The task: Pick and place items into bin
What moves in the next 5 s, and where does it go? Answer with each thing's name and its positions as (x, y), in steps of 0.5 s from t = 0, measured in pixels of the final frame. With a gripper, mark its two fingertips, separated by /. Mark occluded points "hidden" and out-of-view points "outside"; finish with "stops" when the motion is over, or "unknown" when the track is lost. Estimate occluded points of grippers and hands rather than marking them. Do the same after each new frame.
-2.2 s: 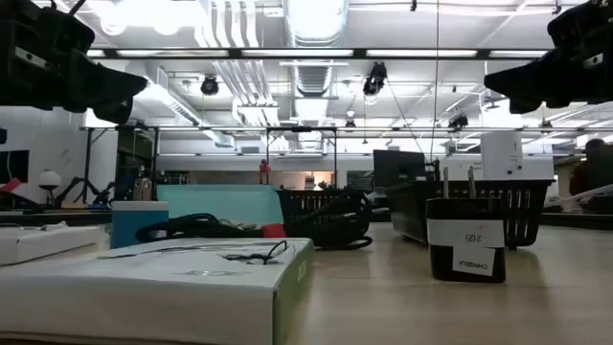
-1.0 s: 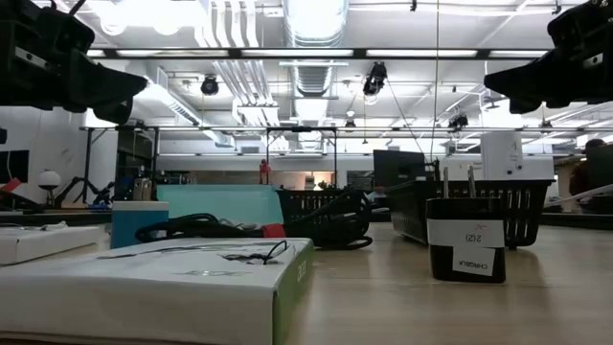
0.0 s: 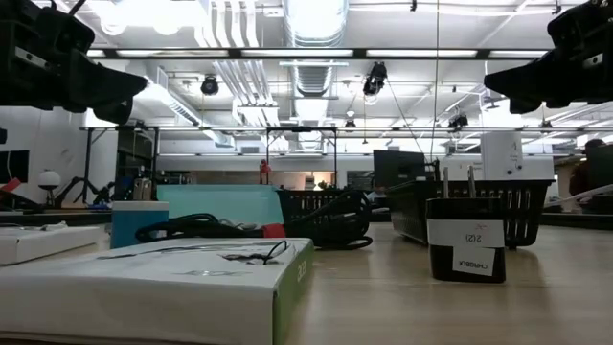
robot's left gripper: (144, 94)/(144, 94) (144, 94)/(144, 94) (144, 94)/(144, 94) (144, 94)/(144, 94) (144, 94)/(144, 94) (144, 94)/(144, 94) (144, 94)/(144, 94) (144, 94)/(144, 94) (144, 91)/(144, 91) (145, 90)/(145, 90) (151, 73)/(148, 70)

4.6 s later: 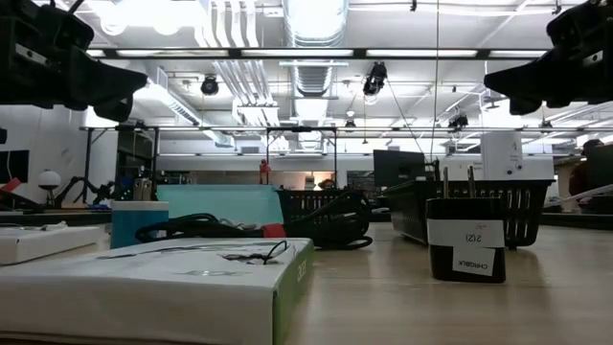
robot's left gripper: (145, 91)/(145, 91) (154, 73)/(148, 69) (172, 53)/(157, 39) (194, 34)/(181, 17) (220, 30)/(210, 13) (226, 40)/(219, 24) (237, 71)/(230, 57) (240, 77)/(233, 64) stops
robot's right gripper: (482, 82)/(482, 82) (484, 65)/(481, 68) (492, 32)/(480, 46) (494, 16)/(481, 33) (463, 14)/(453, 30) (424, 22)/(414, 37) (389, 25)/(382, 39) (376, 49)/(369, 65) (396, 49)/(380, 68) (415, 25)/(378, 67) (434, 25)/(408, 79)

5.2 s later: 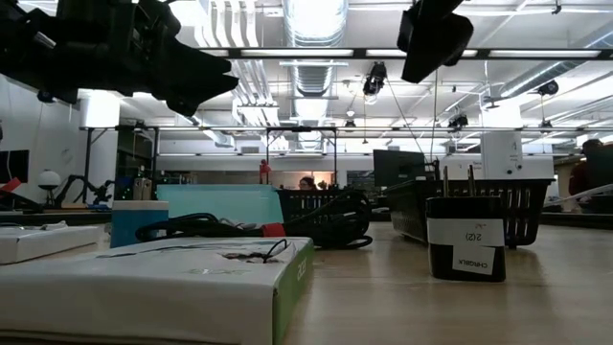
black charger with white labels: (466, 237) (466, 237) (466, 237) (466, 237) (466, 237) (466, 237) (466, 237) (465, 236) (459, 235) (419, 202) (378, 131)
robot's right gripper: (427, 25)/(411, 80) (367, 1)/(375, 55) (361, 70)/(368, 117) (470, 71)/(431, 137) (459, 130)/(429, 165) (468, 198)/(437, 207) (465, 218)/(436, 219) (465, 234)/(440, 232) (460, 238)/(445, 236) (412, 211)/(408, 212) (371, 118)/(375, 126)

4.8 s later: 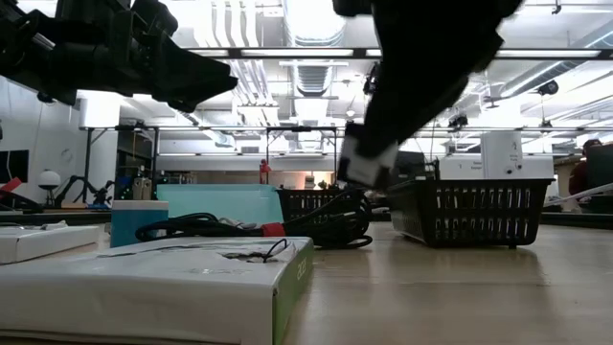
black charger with white labels: (367, 155) (395, 94) (441, 127) (462, 144) (474, 165) (479, 180) (475, 184) (484, 220) stops
robot's left gripper: (238, 80)/(231, 70) (238, 81)/(231, 70) (238, 82)/(231, 71) (238, 81)/(231, 72) (238, 81)/(231, 72) (238, 81)/(231, 72) (238, 82)/(231, 72) (238, 82)/(230, 73) (238, 82)/(231, 72) (237, 83)/(230, 73) (228, 72)/(208, 59)
robot's right gripper: (362, 152)/(367, 156) (393, 95)/(395, 102) (441, 131)/(439, 130) (463, 146)/(455, 146) (482, 160)/(468, 160) (484, 178)/(470, 177) (480, 181)/(466, 180) (480, 181)/(463, 180) (426, 135)/(419, 137) outside (399, 71)/(391, 75)

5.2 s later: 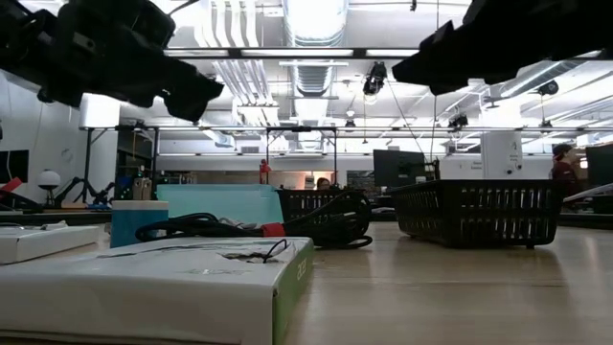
blue charger: (140, 225) (140, 225) (140, 225) (140, 225) (140, 225) (160, 188) (209, 94) (259, 1) hidden hidden hidden
robot's left gripper: (223, 86)/(198, 70) (181, 131)/(124, 96) (165, 145)/(108, 131) (173, 211)/(117, 210) (176, 221)/(126, 223) (184, 199)/(164, 196) (235, 3)/outside outside outside outside outside
robot's right gripper: (399, 70)/(392, 74) (399, 72)/(392, 75) (398, 71)/(392, 75) (399, 71)/(392, 75) (399, 73)/(393, 76) (395, 63)/(389, 65) (369, 7)/(366, 7) (356, 4)/outside outside outside outside

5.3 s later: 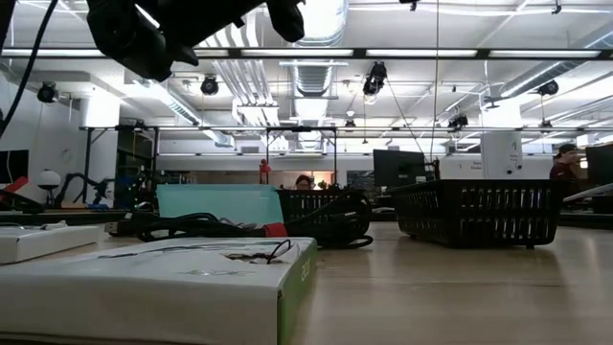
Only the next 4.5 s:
blue charger: hidden hidden hidden hidden hidden (435, 101) (448, 143) (460, 186) (469, 220) (469, 220)
robot's left gripper: outside outside outside outside (326, 1)/outside (302, 25)/(297, 7) (303, 30)/(299, 13) (303, 31)/(299, 15) (300, 43)/(295, 30) (303, 89)/(293, 74)
robot's right gripper: outside outside outside outside (371, 7)/outside (440, 101)/(437, 99) (455, 140)/(453, 143) (447, 163)/(447, 165) (398, 101)/(396, 105) outside/(429, 6)

